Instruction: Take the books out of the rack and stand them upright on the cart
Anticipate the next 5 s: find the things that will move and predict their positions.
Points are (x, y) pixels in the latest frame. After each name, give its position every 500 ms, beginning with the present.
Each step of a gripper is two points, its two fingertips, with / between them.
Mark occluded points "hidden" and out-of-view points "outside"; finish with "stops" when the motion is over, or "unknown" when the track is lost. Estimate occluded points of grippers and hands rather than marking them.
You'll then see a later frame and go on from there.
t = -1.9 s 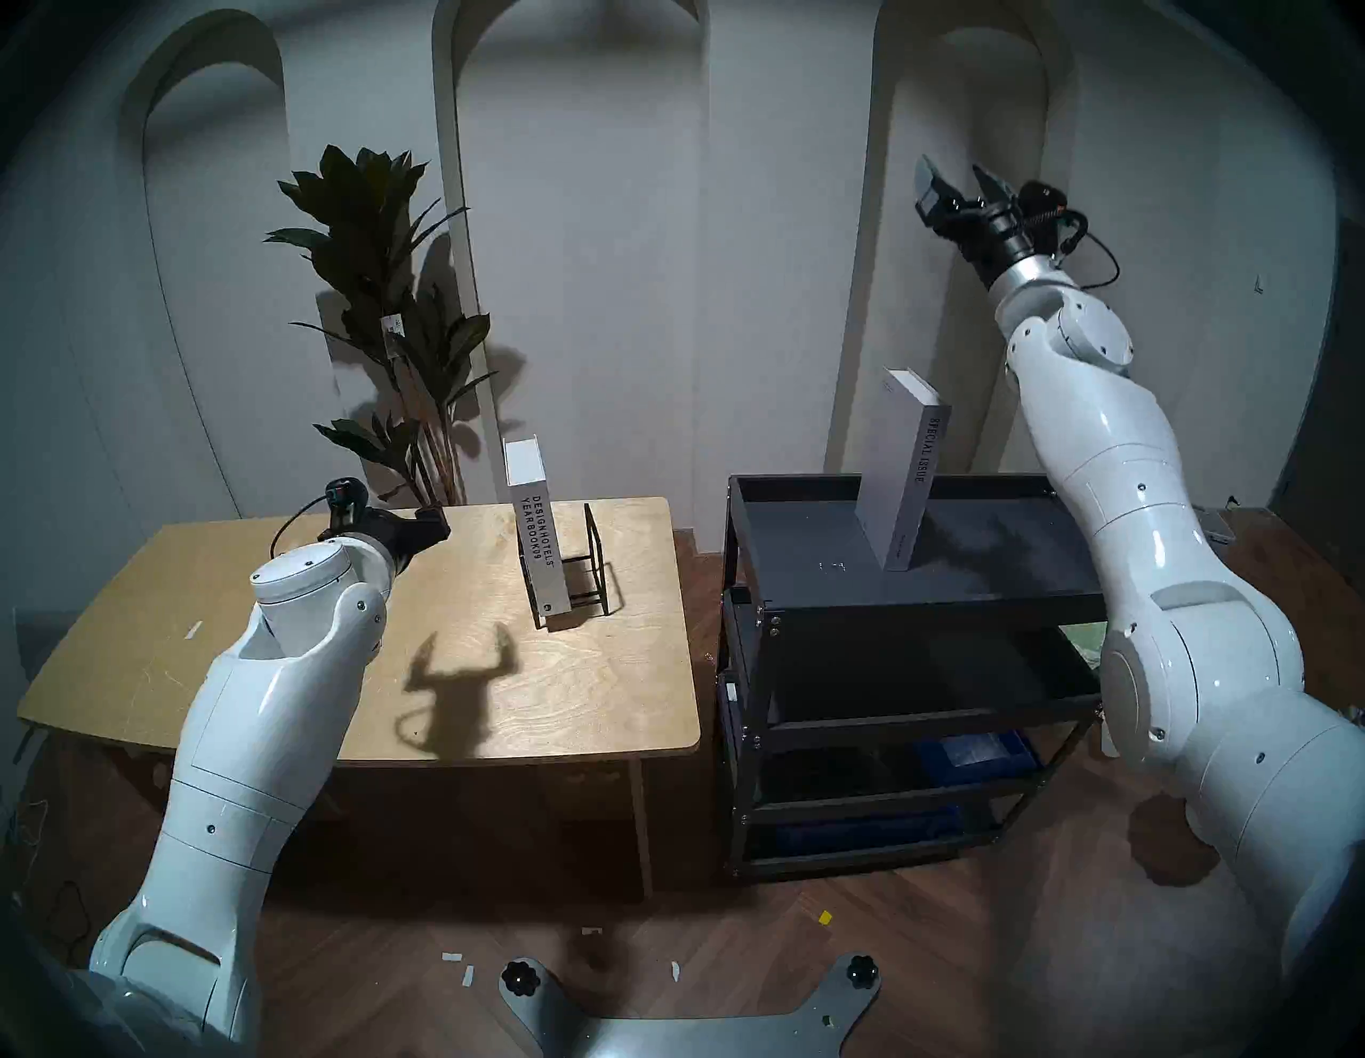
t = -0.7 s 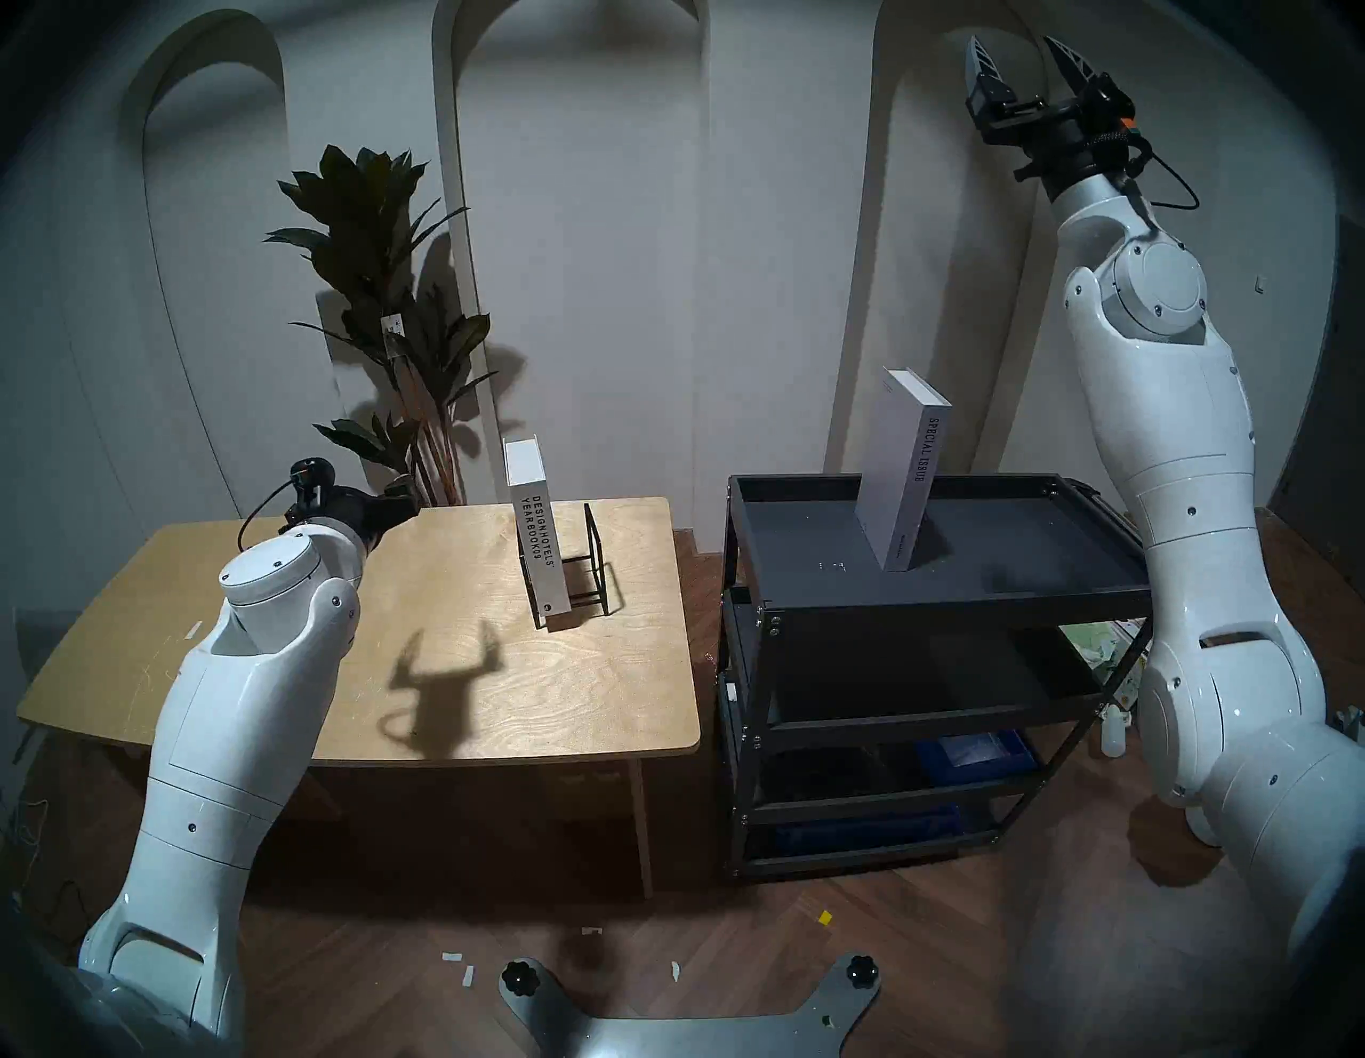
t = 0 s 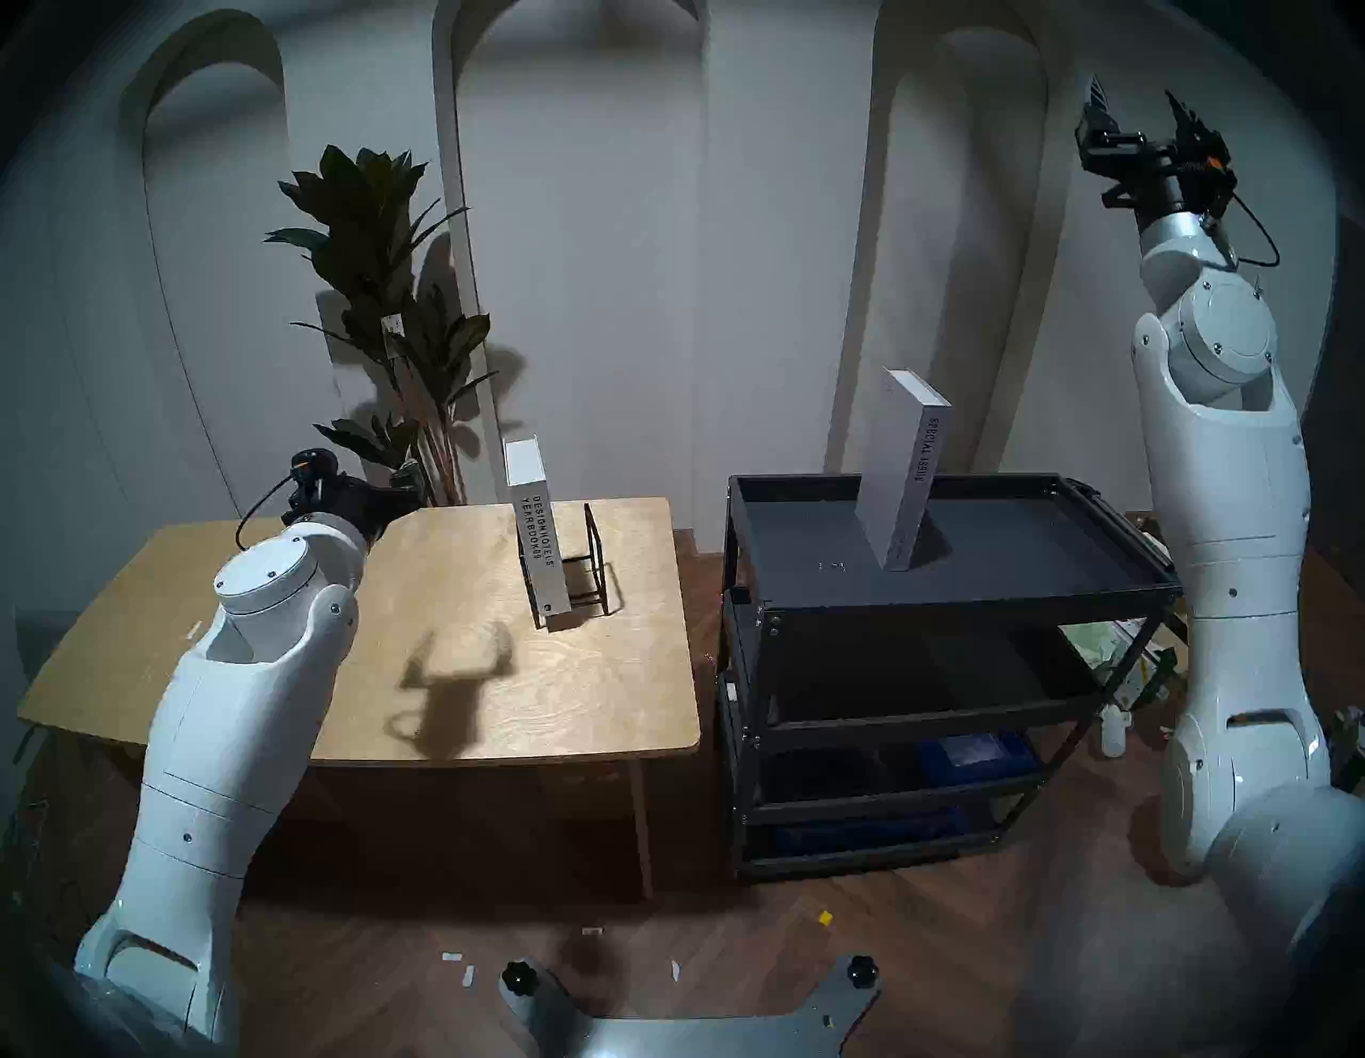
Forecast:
robot's left gripper: (339, 474)/(403, 462) (364, 452)/(429, 444) (401, 431)/(471, 426) (432, 468)/(505, 467) (462, 471)/(536, 464) (493, 488)/(559, 482) (479, 485)/(542, 478) (486, 498)/(546, 486) (487, 500)/(545, 489) (488, 493)/(545, 483) (501, 482)/(534, 475)
robot's right gripper: outside/(1075, 90) (1164, 197)/(1101, 173) (1184, 261)/(1114, 240) (1169, 297)/(1094, 282) (1175, 325)/(1101, 310) (1173, 318)/(1100, 301) (1182, 309)/(1110, 290) (1180, 301)/(1107, 281) (1180, 299)/(1107, 279) (1182, 302)/(1109, 280) (1168, 299)/(1093, 280)

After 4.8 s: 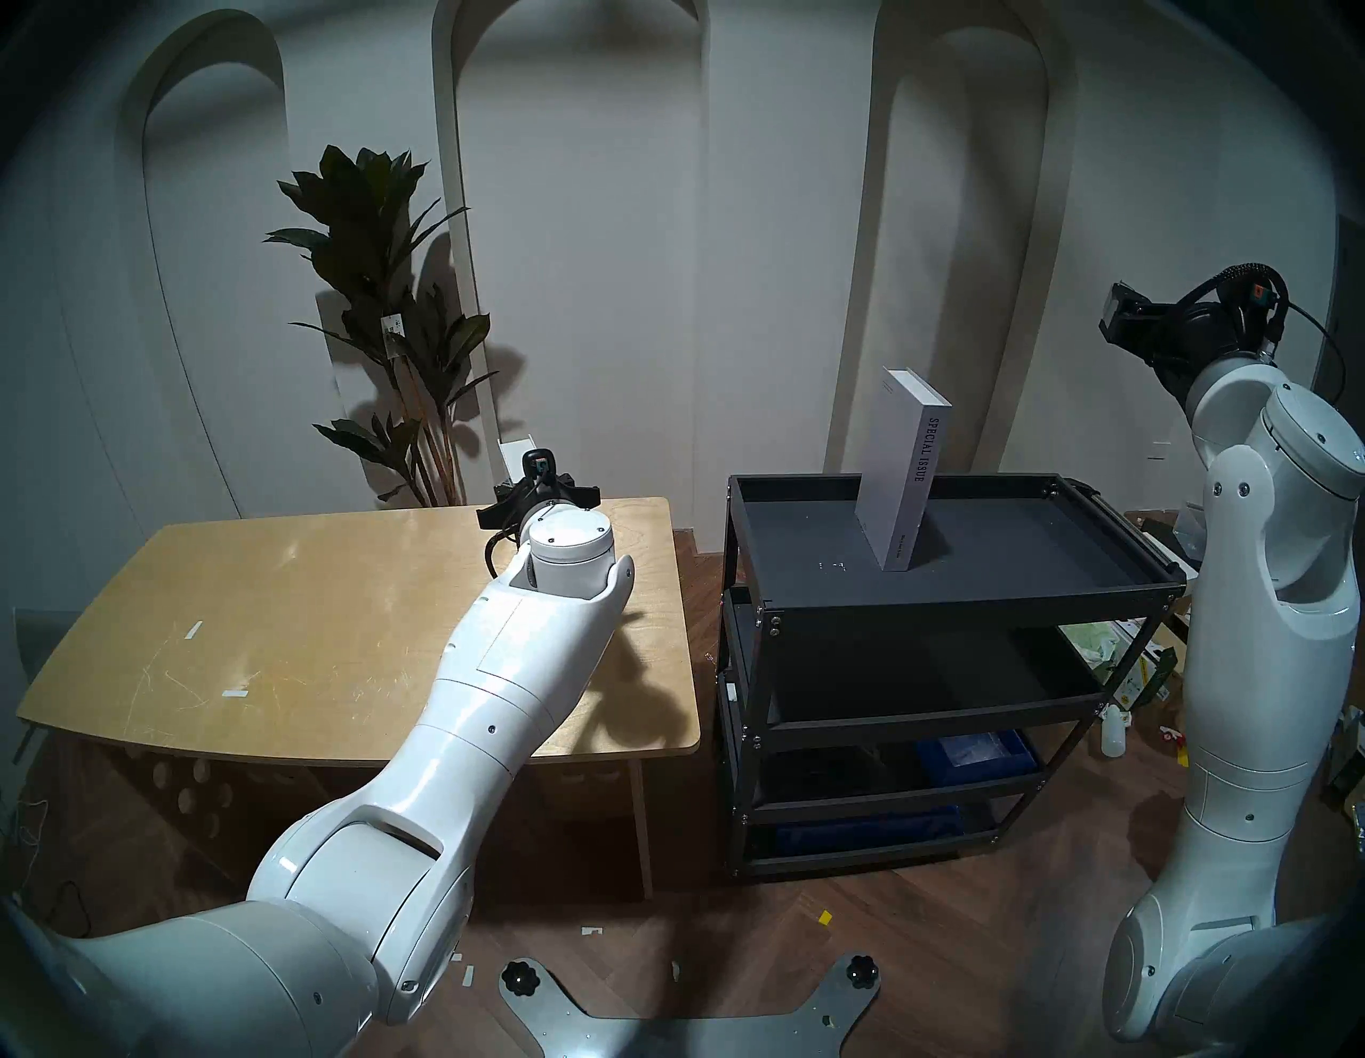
white Design Hotels Yearbook book: (535, 529) (516, 498) (496, 464) (475, 422) (486, 420) (483, 410) (490, 388) (499, 363) (523, 342) (550, 322) (567, 313)
robot's left gripper: (494, 483)/(544, 474) (491, 472)/(521, 466) (454, 416)/(488, 409) (433, 369)/(470, 363) (452, 373)/(489, 368) (451, 359)/(488, 354) (434, 330)/(473, 324) (456, 300)/(496, 294) (483, 274)/(524, 268) (513, 256)/(555, 250) (545, 241)/(588, 237)
robot's right gripper: (1184, 302)/(1111, 281) (1103, 286)/(1025, 280) (980, 282)/(903, 294) (929, 275)/(850, 296) (938, 254)/(857, 274) (840, 332)/(769, 348) (728, 358)/(659, 389) (662, 366)/(596, 405) (639, 370)/(573, 407) (631, 366)/(564, 397) (615, 357)/(546, 386)

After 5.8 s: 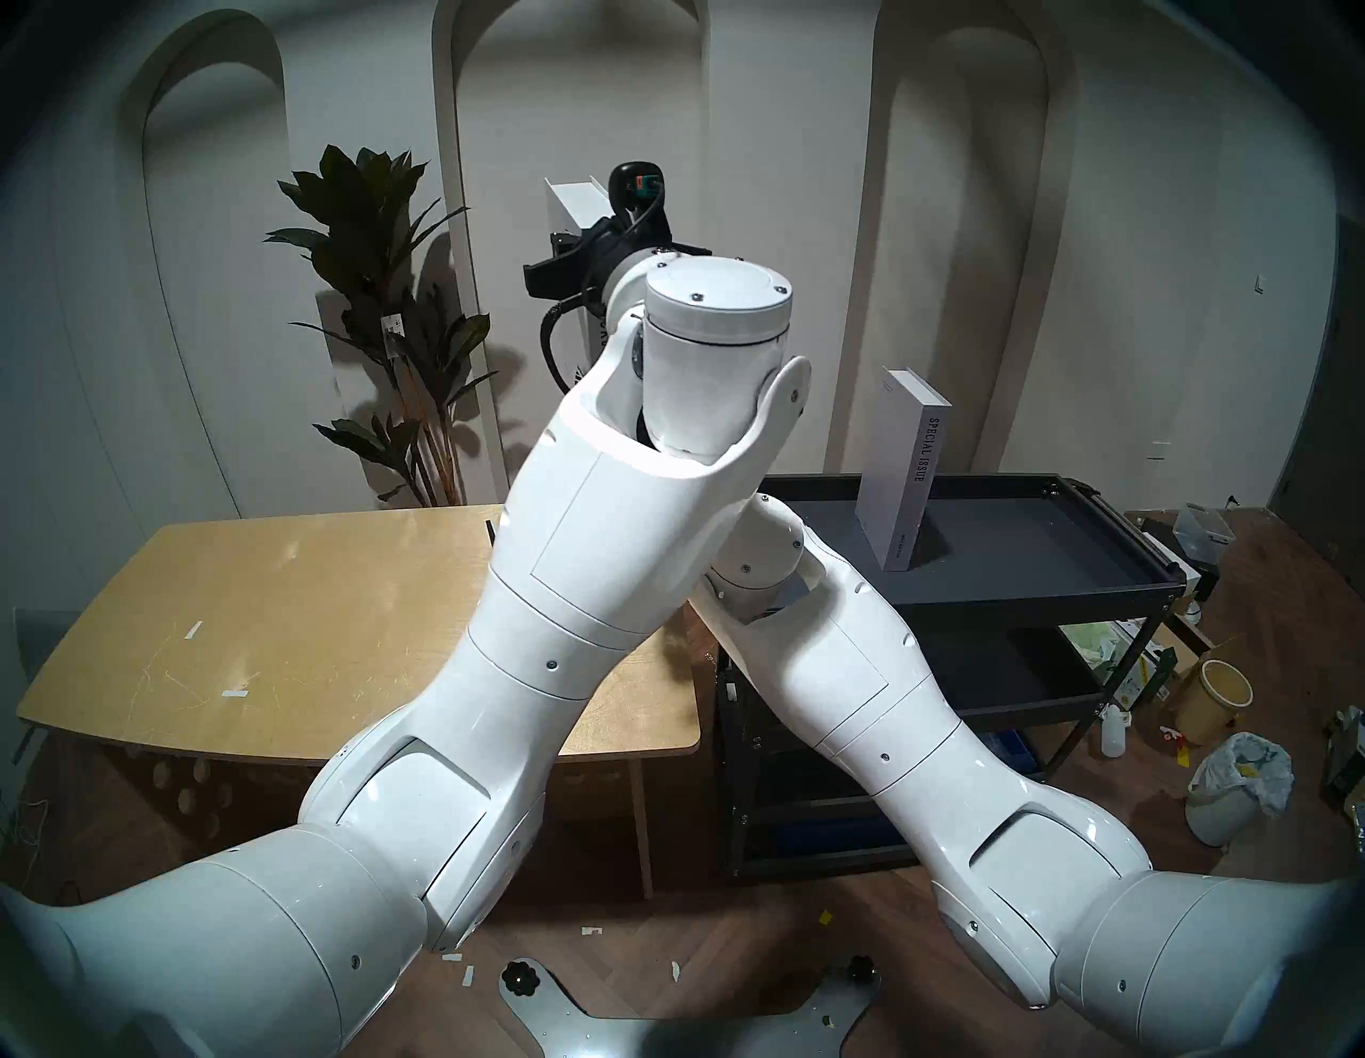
white Design Hotels Yearbook book: (593, 299) (606, 305) (605, 308) (604, 311) (617, 313) (628, 294) (637, 246) (648, 225) (664, 242) (683, 252) (736, 189)
robot's left gripper: (558, 234)/(602, 230) (572, 243)/(616, 241) (571, 264)/(611, 262) (570, 253)/(612, 250) (578, 257)/(619, 253) (596, 261)/(638, 259) (605, 241)/(687, 241) (601, 108)/(703, 106) (578, 53)/(693, 65) (396, 60)/(495, 56) (284, 192)/(364, 184)
robot's right gripper: (636, 348)/(568, 370) (635, 356)/(568, 376) (637, 363)/(571, 380) (643, 351)/(576, 364) (644, 352)/(577, 365) (624, 357)/(588, 363) (623, 339)/(588, 346) (616, 231)/(575, 237) (661, 262)/(622, 264) (679, 304)/(642, 305) (728, 237)/(688, 233)

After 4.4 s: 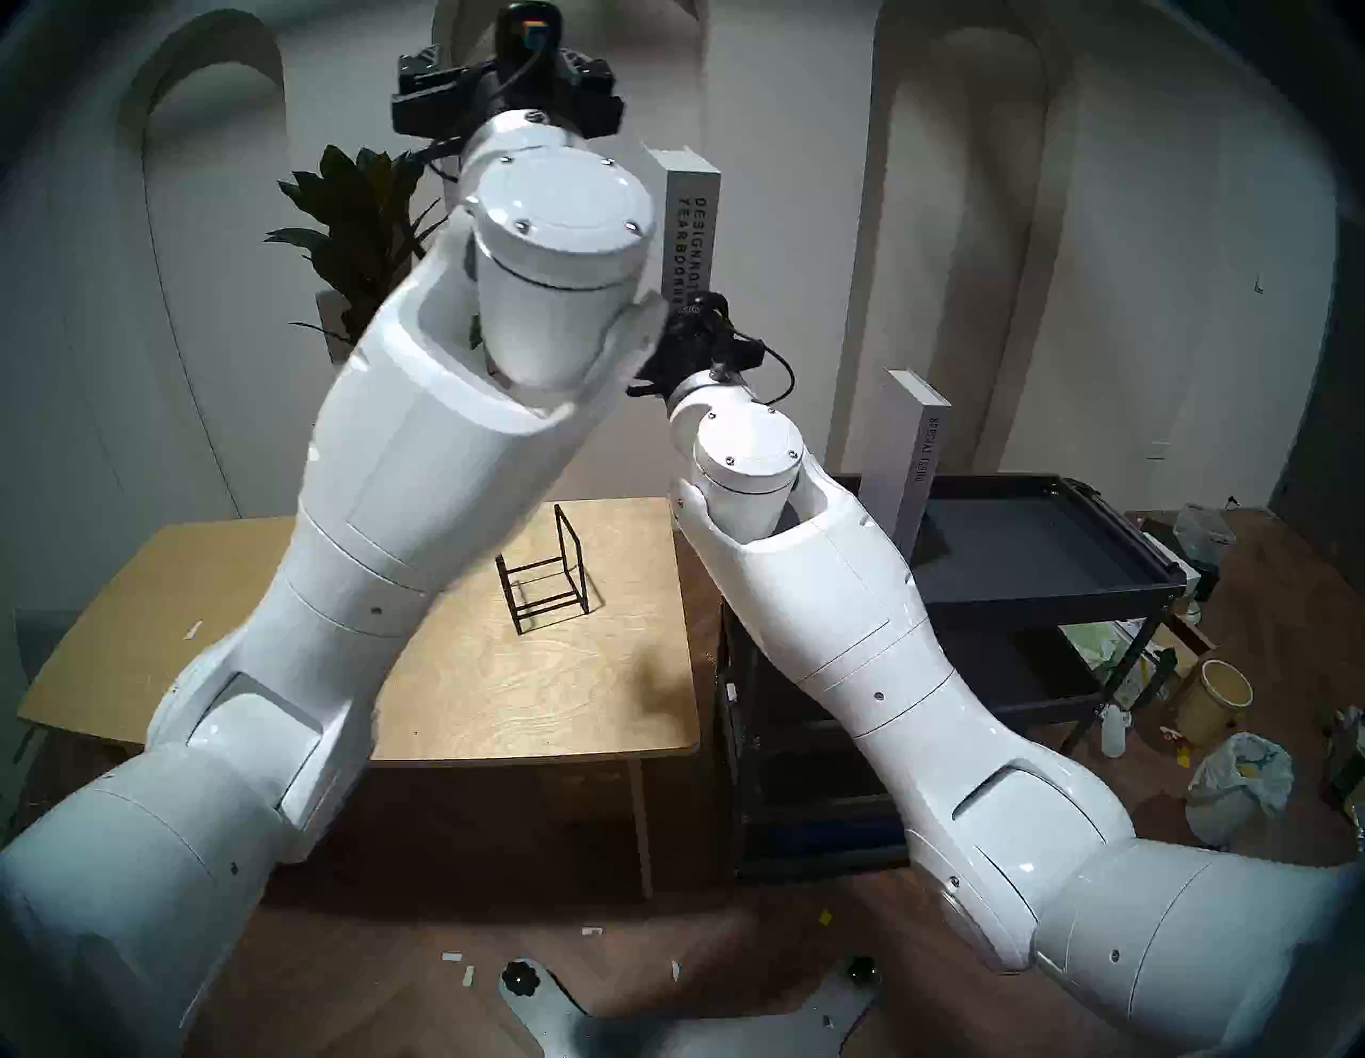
white Design Hotels Yearbook book: (676, 256) (723, 208) (801, 170) (863, 227) (865, 300) (847, 332) (834, 349) (832, 377) (828, 393) (825, 409) (826, 439)
robot's left gripper: (424, 45)/(528, 44) (292, 162)/(375, 152) (295, 294)/(369, 291) (347, 365)/(415, 372) (371, 381)/(437, 396) (382, 387)/(447, 404) (379, 391)/(446, 406) (382, 388)/(449, 403) (376, 393)/(443, 406) (374, 398)/(443, 411) (375, 406)/(444, 418)
robot's right gripper: (675, 302)/(638, 303) (717, 257)/(678, 255) (787, 200)/(746, 190) (857, 262)/(819, 251) (871, 341)/(835, 335) (844, 374)/(810, 375) (835, 368)/(802, 371) (814, 401)/(784, 403) (815, 412)/(785, 416) (825, 434)/(796, 437) (831, 458)/(804, 463)

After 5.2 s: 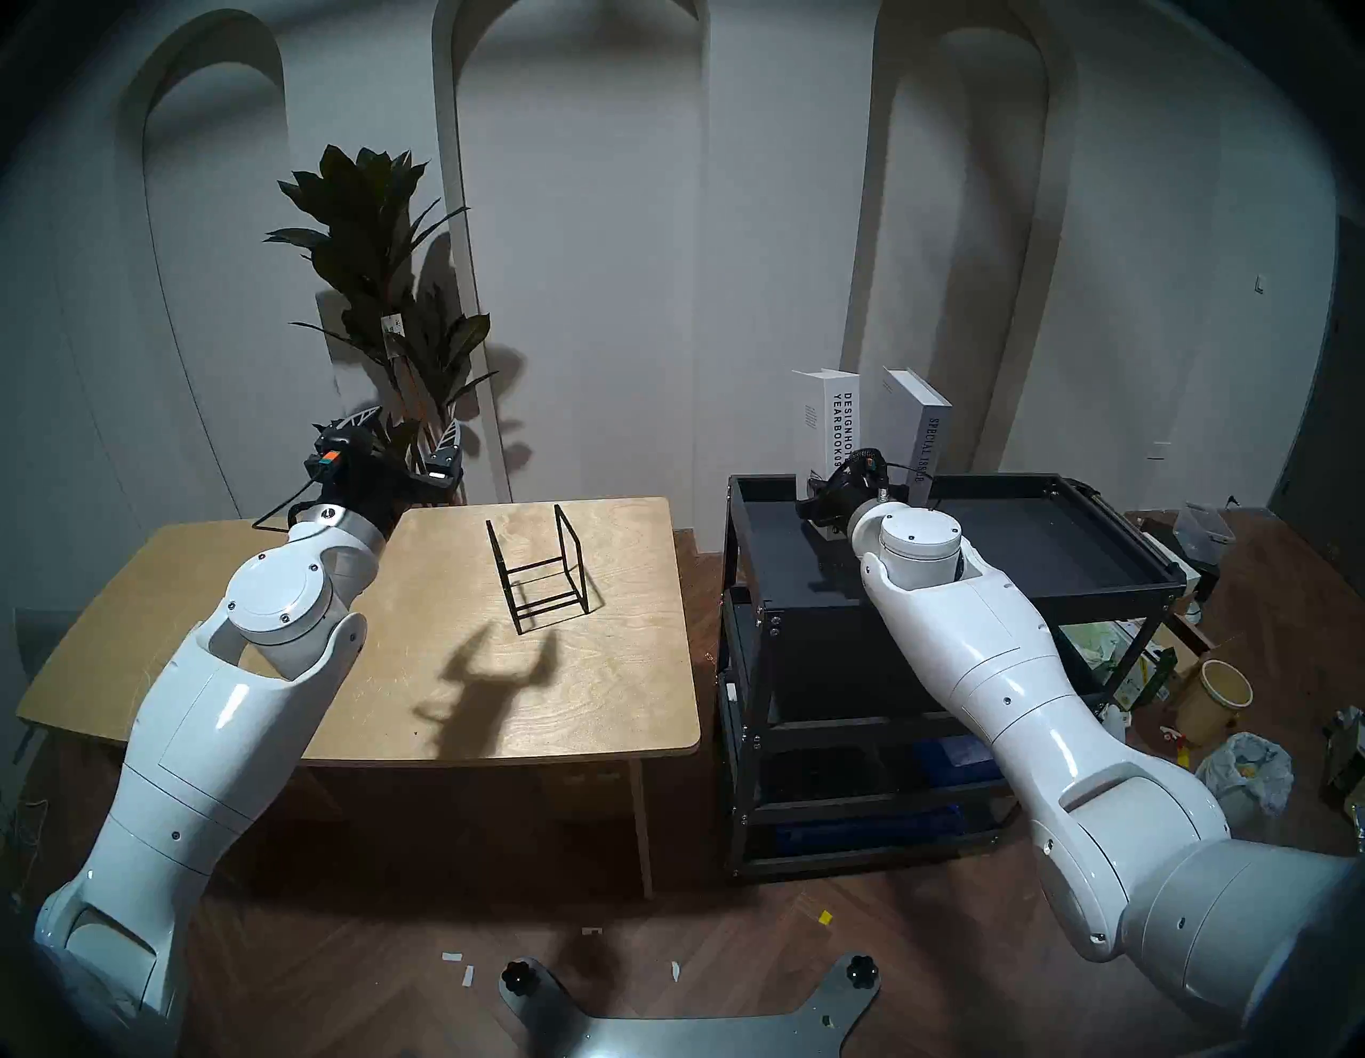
white Design Hotels Yearbook book: (827, 454) (813, 469) (806, 480) (800, 475) (795, 472) (801, 477) (806, 482) (805, 482) (806, 487) stops
robot's left gripper: (376, 410)/(445, 422) (387, 421)/(456, 432) (398, 427)/(467, 438) (410, 426)/(478, 437) (416, 420)/(485, 431) (416, 419)/(485, 431) (419, 420)/(488, 432) (427, 424)/(496, 436) stops
robot's right gripper: (829, 469)/(802, 473) (814, 482)/(789, 486) (808, 492)/(783, 496) (803, 491)/(778, 494) (796, 489)/(771, 494) (808, 496)/(782, 500) (806, 504)/(780, 506) (804, 507)/(778, 509) (805, 515)/(779, 517) (818, 531)/(775, 534) (826, 529)/(777, 532)

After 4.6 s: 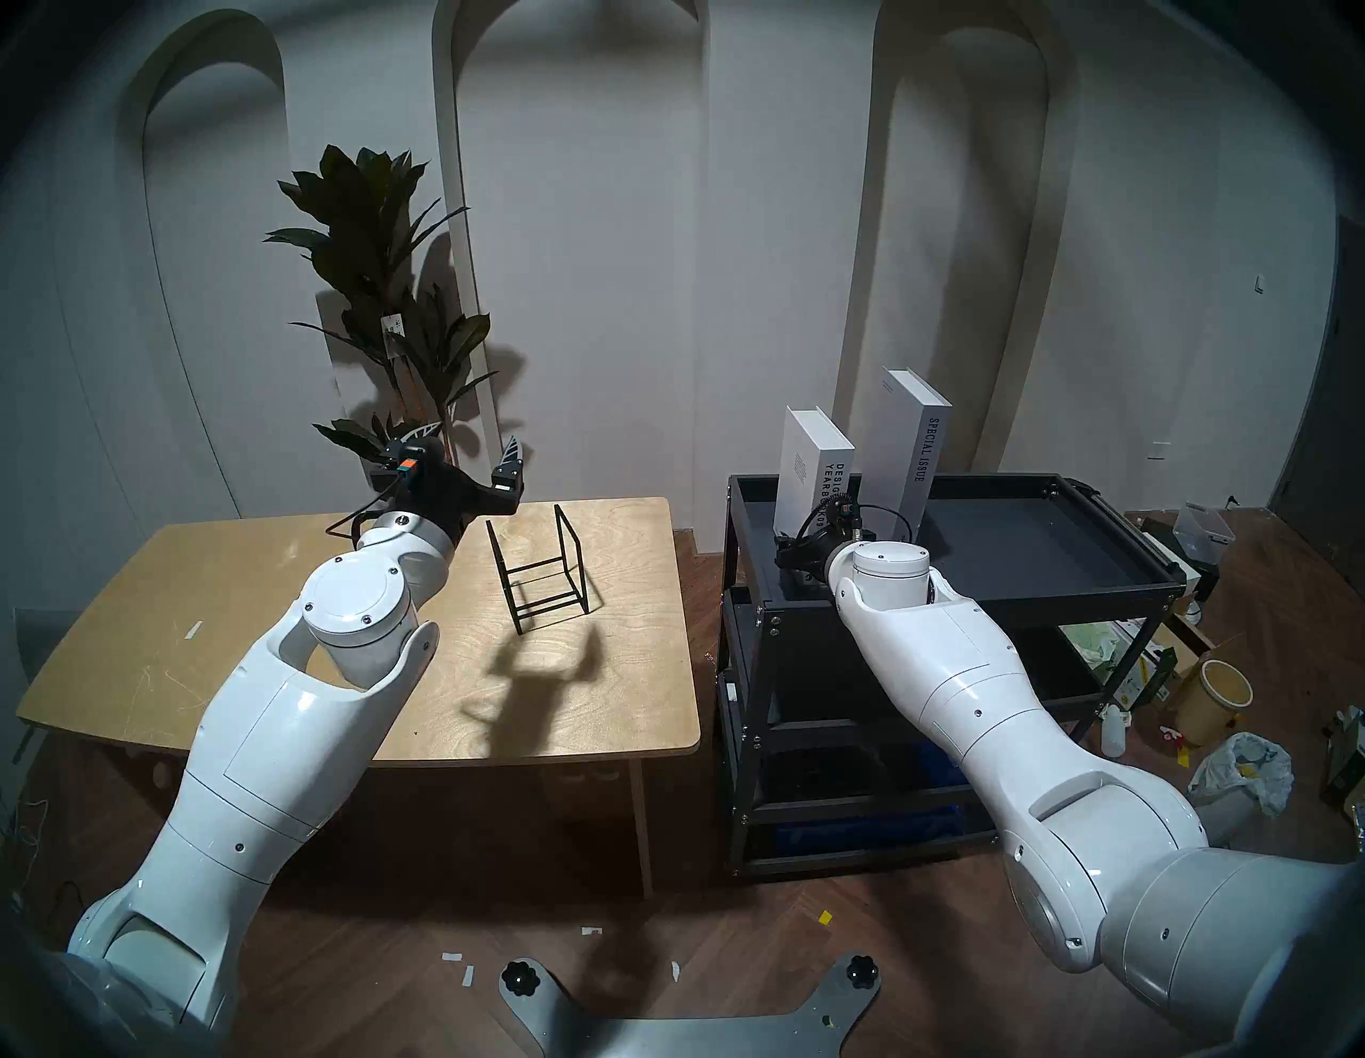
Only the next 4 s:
robot's left gripper: (437, 426)/(505, 438) (437, 425)/(505, 437) (442, 425)/(509, 435) (435, 427)/(502, 434) (421, 438)/(487, 443) (421, 463)/(484, 466) (402, 445)/(466, 445) stops
robot's right gripper: (823, 535)/(774, 539) (825, 521)/(776, 524) (820, 501)/(769, 498) (833, 456)/(779, 449) (847, 379)/(790, 366) (853, 348)/(793, 331) (909, 387)/(849, 368) (923, 454)/(869, 440) (900, 451)/(844, 443)

